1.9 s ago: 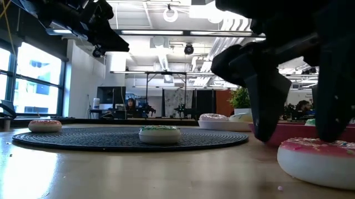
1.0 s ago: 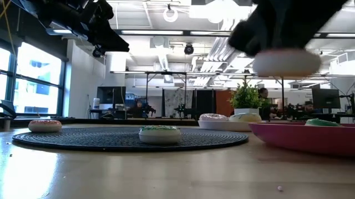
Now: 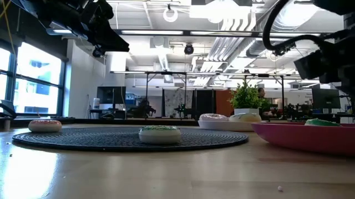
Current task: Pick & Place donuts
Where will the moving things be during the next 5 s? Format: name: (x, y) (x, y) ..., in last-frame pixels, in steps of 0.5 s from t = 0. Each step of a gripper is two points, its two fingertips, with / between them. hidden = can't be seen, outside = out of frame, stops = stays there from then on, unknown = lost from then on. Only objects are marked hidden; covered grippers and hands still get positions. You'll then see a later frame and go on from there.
pink frosted donut: hidden hidden hidden hidden (354, 119) (352, 106) (338, 99) hidden hidden hidden hidden
robot's left gripper: (129, 50)/(129, 46) (129, 50)/(129, 46) (130, 50)/(129, 46) (133, 38)/(131, 32) (166, 49)/(163, 43) (258, 71)/(260, 61) (310, 80)/(318, 72) (307, 109)/(316, 104) (215, 77)/(216, 71) (143, 39)/(142, 36) (107, 50)/(106, 47)
robot's right gripper: outside outside outside outside outside/(351, 114) (351, 96)/(331, 97) (330, 98)/(314, 97) (336, 98)/(320, 99) (312, 93)/(299, 94) (185, 19)/(183, 34) (161, 99)/(159, 104)

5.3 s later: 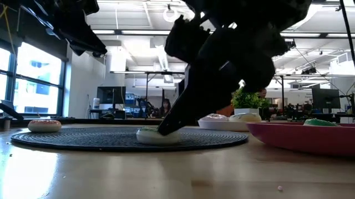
green sprinkled donut: (159, 135) (158, 136) (173, 118) (233, 95) (294, 111) (300, 124) stops
pink frosted donut: (45, 126) (33, 126) (32, 126) (42, 126) (42, 126) (42, 126) (42, 126) (42, 126) (44, 126) (49, 125) (74, 99)
round dark placemat: (130, 138) (123, 139) (122, 139) (129, 138) (129, 138) (129, 138) (129, 138) (129, 138) (131, 138) (137, 138) (137, 138)
robot's left gripper: (106, 51)/(105, 48) (106, 51)/(104, 48) (106, 51)/(105, 48) (106, 51)/(105, 48) (106, 51)/(105, 48) (91, 62)/(89, 59) (76, 72)/(72, 69) (49, 107)/(39, 103) (38, 124)/(26, 122) (47, 122)/(43, 121) (79, 83)/(78, 83)
robot's right gripper: (166, 134)/(163, 134) (172, 142)/(166, 140) (167, 129)/(166, 129) (248, 75)/(247, 75) (298, 110)/(297, 111) (301, 122)/(291, 121) (284, 64)/(269, 73) (221, 31)/(216, 41) (210, 41)/(206, 46) (200, 40)/(195, 42) (167, 45)/(159, 37)

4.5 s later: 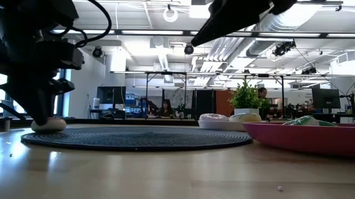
pink frosted donut: (49, 125) (74, 99) (99, 73) (124, 47) (131, 32) (139, 42) (163, 57) (231, 78) (299, 100) (354, 117) hidden
robot's left gripper: (47, 122)/(43, 121) (79, 83)/(78, 83) (103, 47)/(102, 47) (116, 41)/(116, 41) (128, 27)/(127, 26) (131, 33)/(128, 28) (135, 58)/(130, 48) (139, 59)/(136, 52) (142, 58)/(141, 51) stops
robot's right gripper: (200, 40)/(195, 42) (167, 45)/(159, 37) (136, 29)/(132, 22) (137, 26)/(131, 21) (136, 27)/(131, 23) (137, 34)/(135, 32) (164, 43)/(163, 41) (325, 68)/(321, 68) outside outside outside

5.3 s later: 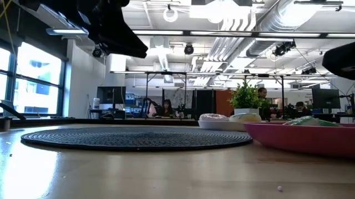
robot's left gripper: (144, 54)/(145, 49) (124, 5)/outside (78, 10)/(74, 1) (84, 27)/(79, 19) (89, 40)/(83, 35) (87, 51)/(79, 46) stops
robot's right gripper: outside outside outside outside (321, 12)/(308, 18) (303, 35)/(296, 38) stops

